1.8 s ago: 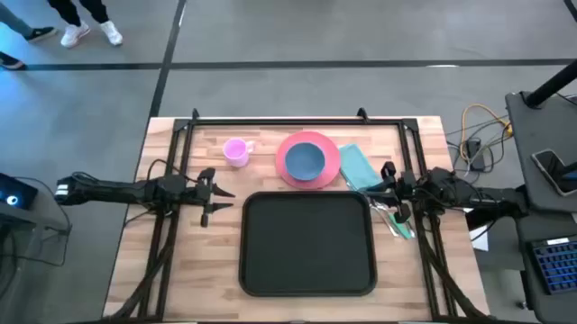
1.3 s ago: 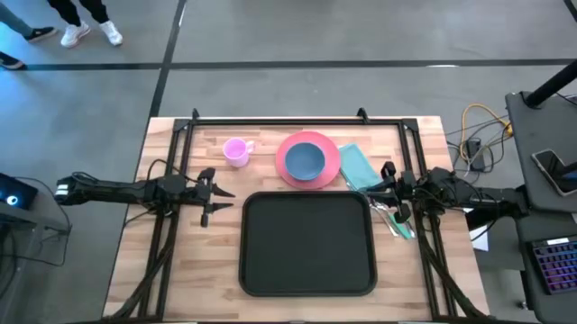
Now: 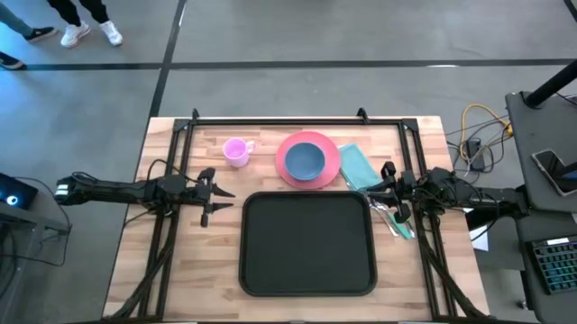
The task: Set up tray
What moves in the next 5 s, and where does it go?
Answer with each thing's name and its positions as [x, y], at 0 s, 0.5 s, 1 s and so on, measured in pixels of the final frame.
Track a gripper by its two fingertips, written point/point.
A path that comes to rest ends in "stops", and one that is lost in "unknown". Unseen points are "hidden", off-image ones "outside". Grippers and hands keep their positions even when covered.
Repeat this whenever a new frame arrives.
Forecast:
robot's left gripper: [235, 198]/[235, 204] [235, 198]/[235, 204] [235, 198]/[235, 204] [235, 191]/[234, 193] [234, 182]/[234, 183] [234, 183]/[233, 183] [235, 183]/[234, 183] [236, 170]/[237, 171] [240, 159]/[245, 166] [238, 155]/[242, 163] [240, 150]/[243, 158]
robot's right gripper: [368, 195]/[367, 191] [368, 195]/[367, 191] [368, 194]/[367, 191] [372, 185]/[371, 181] [383, 178]/[383, 173] [377, 161]/[376, 160] [372, 160]/[371, 160] [365, 165]/[364, 165] [358, 172]/[360, 171] [358, 169]/[362, 166] [362, 160]/[368, 157]

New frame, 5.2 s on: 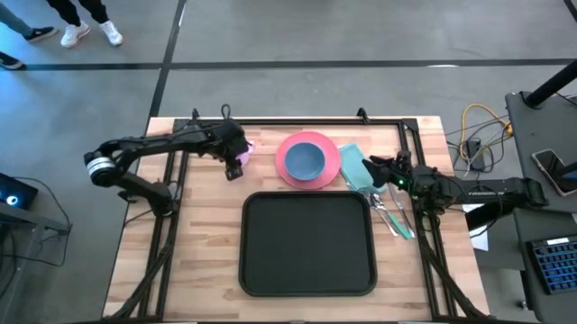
purple mug: [236, 152] [236, 151] [236, 145] [245, 177] [254, 210] [263, 211] stops
robot's left gripper: [241, 154]/[243, 162] [242, 159]/[242, 159] [243, 155]/[243, 155] [256, 182]/[256, 182] [268, 218]/[268, 218] [278, 215]/[278, 215] [275, 212]/[279, 213] [275, 209]/[285, 211] [264, 197]/[274, 202] [249, 197]/[257, 198] [237, 203]/[243, 203]
robot's right gripper: [363, 160]/[369, 156] [363, 159]/[370, 156] [364, 158]/[369, 156] [360, 167]/[362, 166] [356, 179]/[358, 178] [356, 180]/[358, 178] [356, 181]/[358, 178] [356, 181]/[358, 179] [354, 190]/[356, 188] [343, 188]/[350, 184] [321, 204]/[328, 198]

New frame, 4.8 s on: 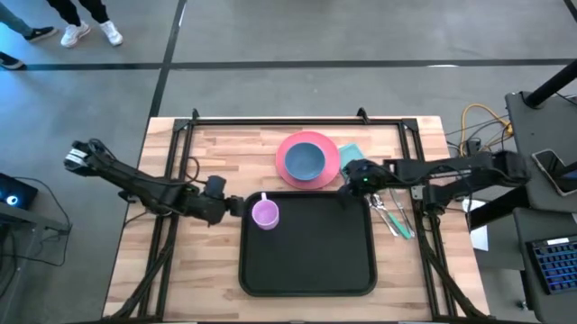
pink plate: [307, 160] [307, 160] [307, 160] [307, 160] [307, 160] [307, 160] [307, 160] [306, 160] [305, 159] [301, 159] [295, 156]
blue bowl: [305, 161] [305, 161] [305, 161] [305, 161] [305, 161] [305, 161] [304, 161] [303, 161] [302, 161] [299, 161] [289, 162]
robot's right gripper: [332, 198]/[338, 192] [300, 213]/[306, 206] [278, 220]/[284, 212] [281, 214]/[288, 206] [278, 204]/[285, 196] [310, 201]/[319, 193] [326, 181]/[335, 183] [326, 175]/[335, 177] [325, 166]/[333, 169] [328, 164]/[330, 164] [322, 154]/[322, 154]

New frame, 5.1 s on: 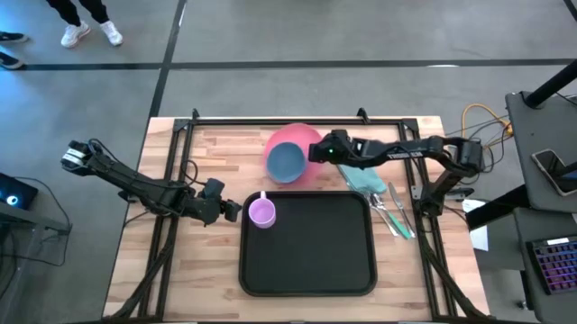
pink plate: [294, 155] [300, 150] [315, 139] [333, 140] [342, 201] [323, 244] [312, 250] [305, 248] stops
robot's right gripper: [321, 151]/[321, 151] [326, 143]/[326, 143] [337, 131]/[337, 131] [358, 127]/[358, 127] [366, 175]/[366, 175] [339, 214]/[339, 214] [328, 222]/[328, 222] [322, 220]/[327, 217] [318, 211]/[320, 202] [296, 189]/[294, 177] [289, 183]/[286, 170]

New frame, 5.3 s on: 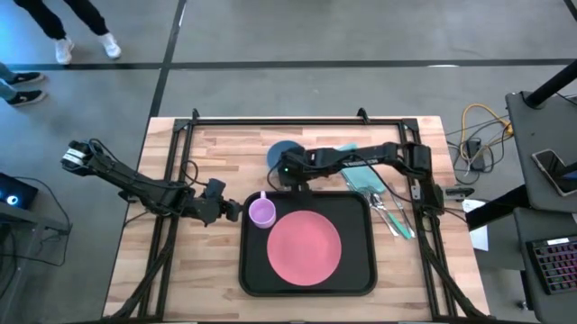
blue bowl: [287, 159] [292, 167] [305, 187] [304, 214] [304, 240] [305, 246] stops
robot's right gripper: [293, 183]/[291, 172] [295, 175]/[295, 175] [320, 207]/[320, 207] [327, 250]/[327, 249] [323, 261]/[320, 258] [330, 256]/[322, 247] [346, 210]/[348, 199] [355, 163]/[364, 160] [356, 160]/[365, 158] [350, 161]/[356, 158] [351, 162]/[351, 162]

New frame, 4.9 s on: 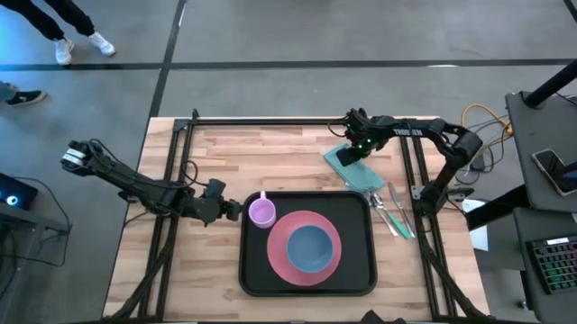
teal cloth napkin: [354, 169] [356, 164] [358, 174] [363, 213] [360, 228] [357, 240] stops
robot's right gripper: [351, 163]/[352, 162] [349, 150]/[349, 150] [365, 161]/[365, 161] [366, 207]/[366, 207] [360, 227]/[360, 227] [362, 222]/[364, 222] [358, 225]/[362, 225] [362, 233]/[369, 233] [388, 217]/[397, 215] [379, 215]/[385, 213] [379, 215]/[385, 213]

